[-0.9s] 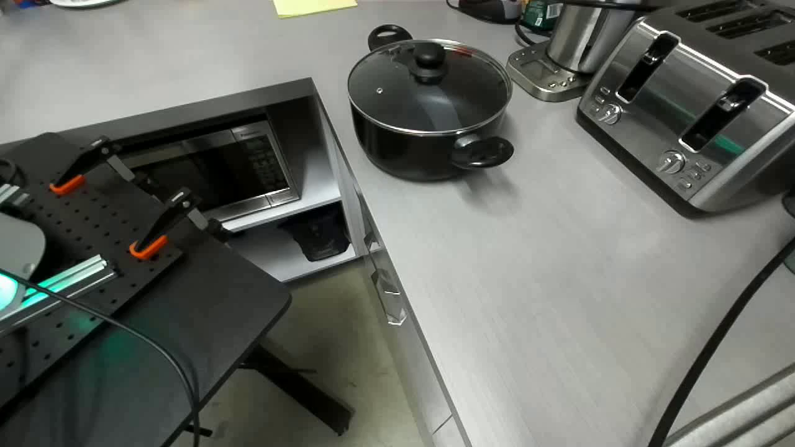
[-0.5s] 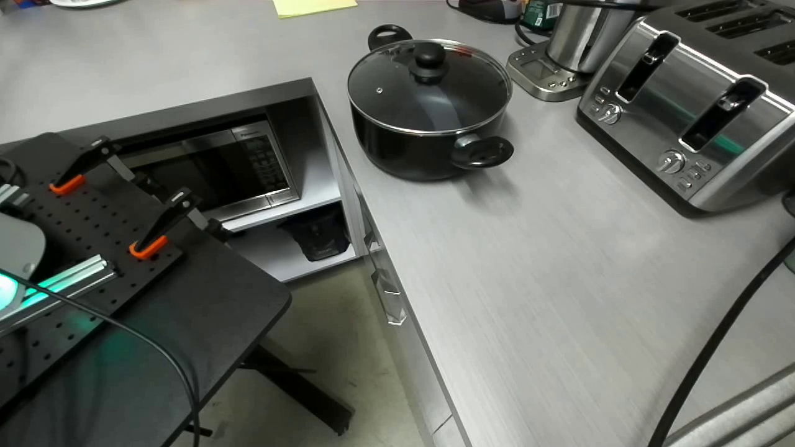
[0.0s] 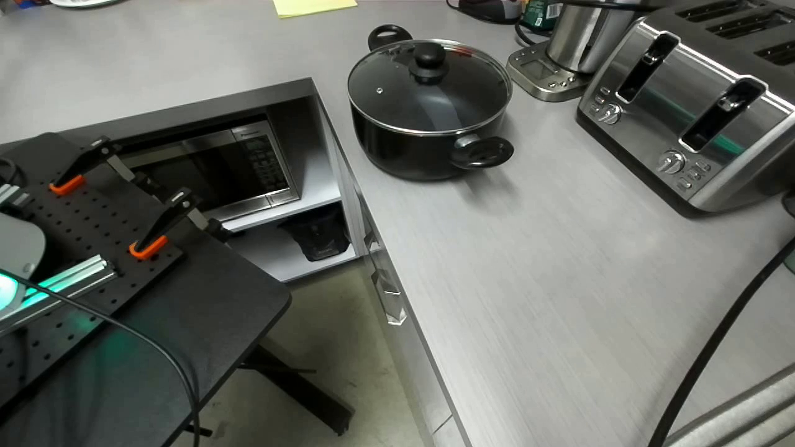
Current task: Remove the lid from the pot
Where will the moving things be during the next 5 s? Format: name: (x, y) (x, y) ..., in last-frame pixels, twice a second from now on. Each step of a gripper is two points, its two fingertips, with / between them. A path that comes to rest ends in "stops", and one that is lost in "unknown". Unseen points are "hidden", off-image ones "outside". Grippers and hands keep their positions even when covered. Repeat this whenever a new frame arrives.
glass pot lid with black knob: (430, 86) (430, 86) (430, 86) (430, 86) (430, 86) (430, 86) (430, 85) (433, 80) (426, 34) hidden hidden
black robot gripper: outside outside outside (379, 30)/(372, 8) (411, 52)/(396, 31) (426, 65)/(412, 46) (435, 73)/(424, 56) (437, 67)/(426, 52) outside outside outside

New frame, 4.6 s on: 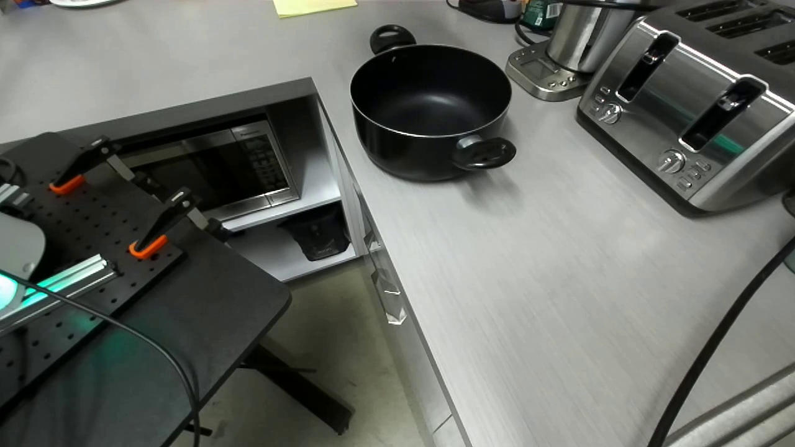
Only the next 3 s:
glass pot lid with black knob: hidden hidden hidden (356, 27) (359, 46) (359, 57) (360, 59)
black robot gripper: outside outside outside (363, 10)/(347, 6) (367, 31)/(351, 26) (368, 40)/(352, 37) (370, 44)/(352, 39)

